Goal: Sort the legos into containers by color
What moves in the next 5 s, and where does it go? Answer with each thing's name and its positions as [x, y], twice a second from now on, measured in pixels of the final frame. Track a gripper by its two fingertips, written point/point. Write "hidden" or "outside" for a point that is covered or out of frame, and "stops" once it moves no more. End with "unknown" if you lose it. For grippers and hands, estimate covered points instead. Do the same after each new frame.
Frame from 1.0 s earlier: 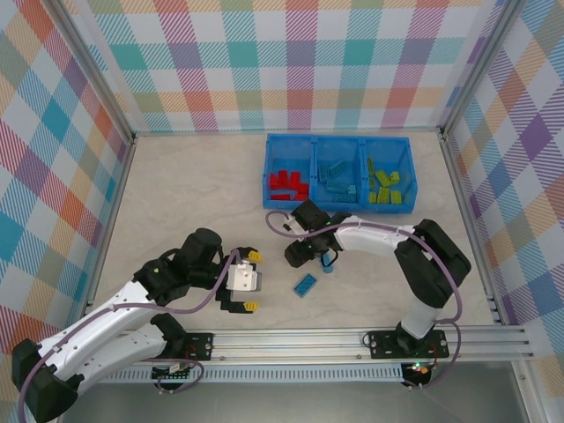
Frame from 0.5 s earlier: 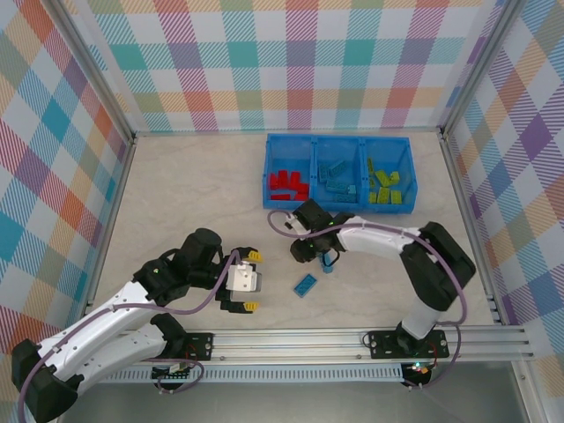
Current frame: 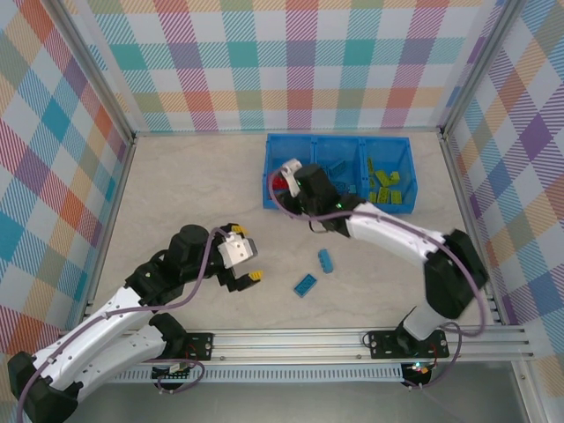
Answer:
narrow blue lego brick: [325, 260] [325, 260] [325, 260] hidden hidden [325, 258] hidden hidden [324, 184] stops
robot's left gripper: [247, 235]/[260, 269] [223, 217]/[249, 243] [227, 221]/[252, 247] [248, 236]/[261, 270] [256, 244]/[263, 281] [255, 245]/[263, 281] [252, 241]/[261, 277] [252, 243]/[261, 277] [297, 258]/[305, 293] [300, 265]/[318, 289] [302, 278]/[310, 288]
robot's right gripper: [282, 195]/[290, 190] [276, 156]/[291, 150] [288, 183]/[306, 176] [314, 257]/[333, 252] [322, 265]/[331, 263] [328, 234]/[335, 233] [331, 176]/[340, 176] [331, 178]/[351, 178] [341, 229]/[366, 229] [339, 240]/[364, 242] [339, 240]/[364, 242]

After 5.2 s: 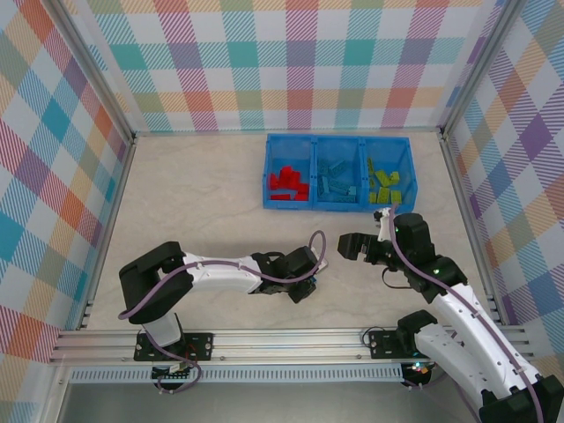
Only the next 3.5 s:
wide blue lego brick: [306, 284] [329, 236] hidden [343, 178] stops
robot's left gripper: [303, 279]/[309, 286] [323, 231]/[329, 238] [343, 161]/[349, 165] [338, 159]/[352, 167] [255, 180]/[282, 191] [177, 213]/[211, 212] [170, 221]/[201, 216] [177, 214]/[206, 210]
robot's right gripper: [339, 241]/[364, 243] [337, 240]/[360, 243] [340, 239]/[362, 241] [344, 241]/[369, 244] [364, 226]/[395, 231] [384, 216]/[415, 220] [377, 207]/[407, 209] [367, 209]/[396, 206]

